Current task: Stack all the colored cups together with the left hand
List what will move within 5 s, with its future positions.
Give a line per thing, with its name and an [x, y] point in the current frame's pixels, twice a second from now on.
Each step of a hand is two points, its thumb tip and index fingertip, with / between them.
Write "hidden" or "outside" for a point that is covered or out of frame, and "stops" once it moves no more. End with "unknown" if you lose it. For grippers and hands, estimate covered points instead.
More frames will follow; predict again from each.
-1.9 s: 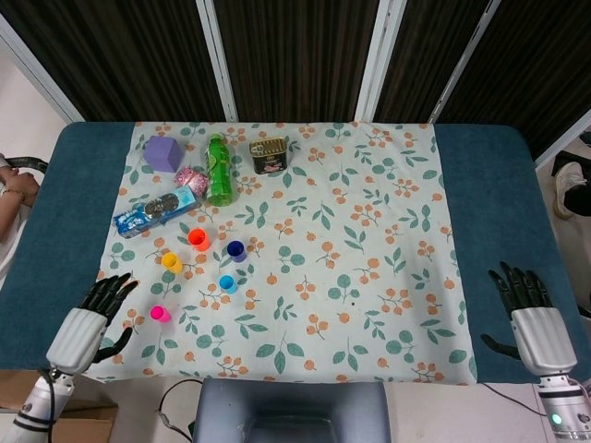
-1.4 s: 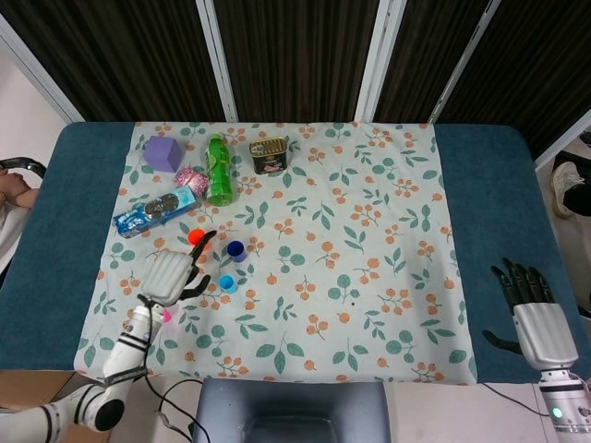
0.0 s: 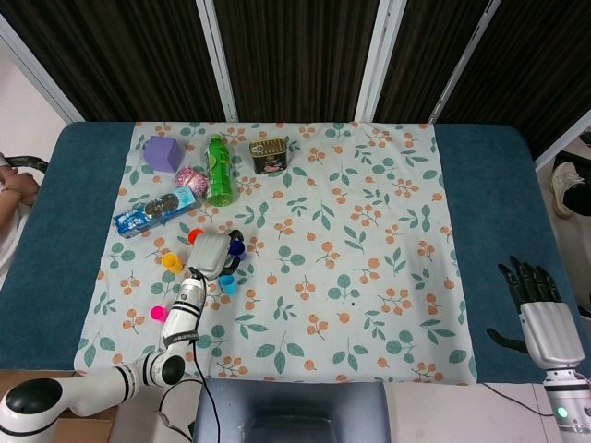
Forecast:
dark blue cup: [237, 250] [212, 231] [193, 228] [195, 235] stops
yellow cup: [172, 262] [172, 262] [172, 262] [172, 262] [172, 262] [172, 262] [172, 261] [182, 239] [192, 228] [194, 235] [196, 236]
left robot hand: [238, 258]/[242, 240] [214, 240]/[218, 221] [195, 237]/[198, 218] [189, 250]/[193, 226] [174, 268]/[178, 230] [167, 272]/[172, 252] [169, 269]/[172, 252] [178, 248]/[181, 230] [188, 238]/[190, 219] [194, 248]/[196, 219] [211, 273]/[216, 229]

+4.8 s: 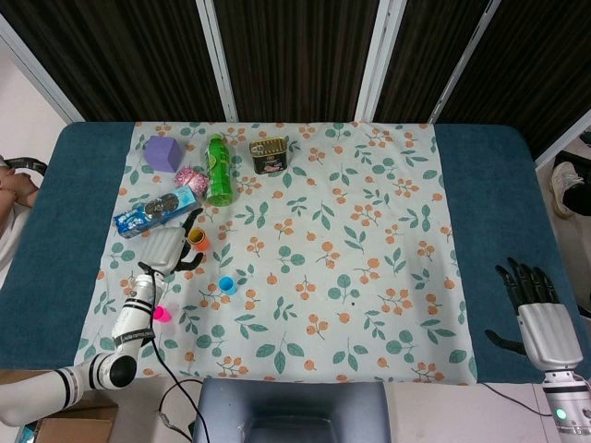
light blue cup: [227, 284] [227, 284] [227, 284] [227, 285] [224, 280] [208, 246] [189, 222] [193, 232] stops
left robot hand: [200, 254]/[202, 209] [226, 302]/[237, 258] [227, 296]/[235, 274] [224, 294]/[231, 276] [223, 288]/[229, 272] [208, 255]/[212, 238] [191, 231]/[193, 213] [195, 240]/[198, 223] [197, 250]/[199, 211] [175, 289]/[179, 243] [156, 321]/[162, 283]
right robot hand: [486, 331]/[497, 266] [482, 333]/[491, 268] [483, 333]/[493, 268] [483, 332]/[493, 267] [483, 332]/[494, 267] [484, 332]/[495, 267] [486, 331]/[496, 266] [485, 331]/[496, 266] [484, 332]/[494, 267] [481, 334]/[489, 269] [478, 335]/[486, 270]

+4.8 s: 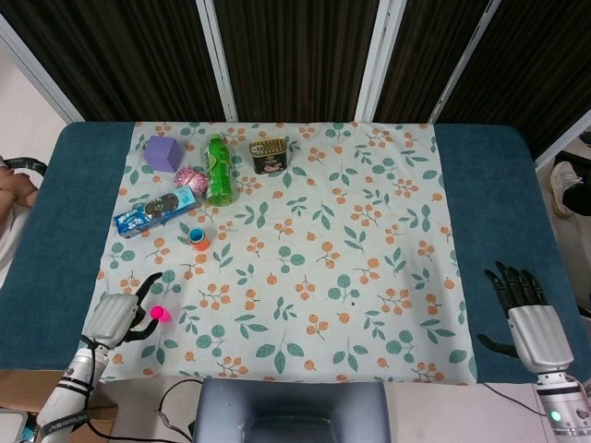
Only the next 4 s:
pink cup: [161, 314] [161, 315] [162, 315] [160, 289] [175, 239] [190, 231] [195, 234] stops
left robot hand: [156, 320]/[162, 274] [157, 323]/[163, 297] [159, 323]/[164, 307] [159, 298]/[162, 281] [175, 248]/[176, 231] [190, 239]/[192, 222] [193, 246]/[187, 206] [150, 301]/[150, 253] [117, 341]/[124, 292]

